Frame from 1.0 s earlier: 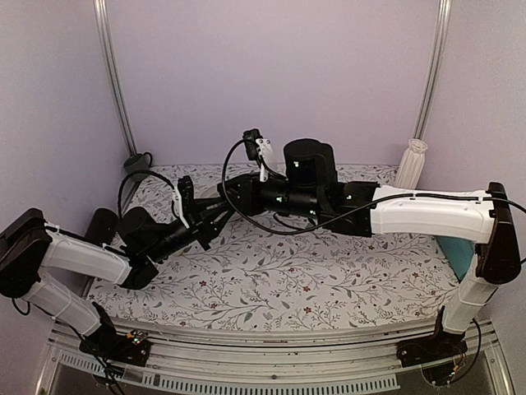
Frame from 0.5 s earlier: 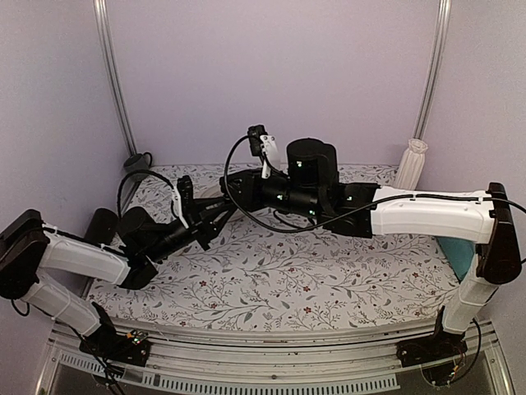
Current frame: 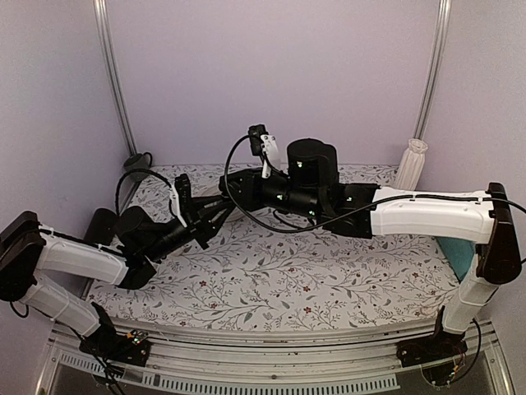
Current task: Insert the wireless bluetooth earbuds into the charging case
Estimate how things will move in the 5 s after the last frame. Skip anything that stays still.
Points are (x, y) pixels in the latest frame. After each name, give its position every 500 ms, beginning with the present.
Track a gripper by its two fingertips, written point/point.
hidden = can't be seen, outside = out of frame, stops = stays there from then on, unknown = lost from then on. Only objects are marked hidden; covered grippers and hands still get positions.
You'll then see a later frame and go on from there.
black earbud charging case: (232, 189) (231, 189) (230, 188) (230, 187) (228, 187) (227, 186) (229, 187) (232, 193) (236, 204) (238, 208) (240, 203)
robot's left gripper: (231, 199)/(234, 203) (229, 198)/(233, 202) (227, 196)/(231, 201) (226, 197)/(230, 201) (224, 194)/(228, 199) (225, 194)/(228, 199) (225, 194)/(229, 199) (228, 199)/(231, 205) (231, 209)/(233, 217) (232, 210)/(234, 217) (235, 208)/(235, 214)
robot's right gripper: (223, 179)/(227, 179) (222, 181)/(226, 180) (221, 179)/(226, 178) (221, 180)/(226, 179) (220, 183)/(228, 182) (216, 184)/(228, 181) (223, 177)/(237, 175) (259, 154)/(272, 156) (241, 189)/(250, 187) (243, 195)/(249, 191) (249, 198)/(254, 192)

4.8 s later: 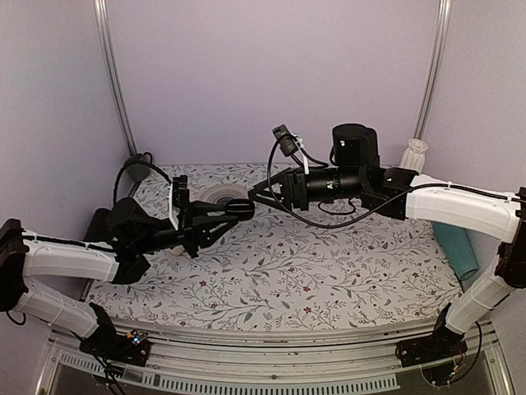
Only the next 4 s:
black earbud charging case: (240, 209) (239, 190) (243, 184) (250, 193) (283, 196) (305, 204) (328, 212) (338, 216) (338, 216)
robot's left gripper: (235, 211)/(236, 217) (236, 195)/(236, 199) (240, 190)/(240, 193) (233, 190)/(238, 200) (201, 198)/(215, 201) (168, 208)/(187, 198) (171, 211)/(194, 201) (175, 217)/(198, 208) (178, 210)/(202, 202)
robot's right gripper: (249, 196)/(255, 191) (248, 195)/(251, 191) (248, 190)/(249, 189) (252, 196)/(253, 196) (288, 196)/(291, 198) (333, 211)/(335, 214) (338, 213)/(344, 219) (341, 212)/(359, 226) (373, 186)/(396, 196)

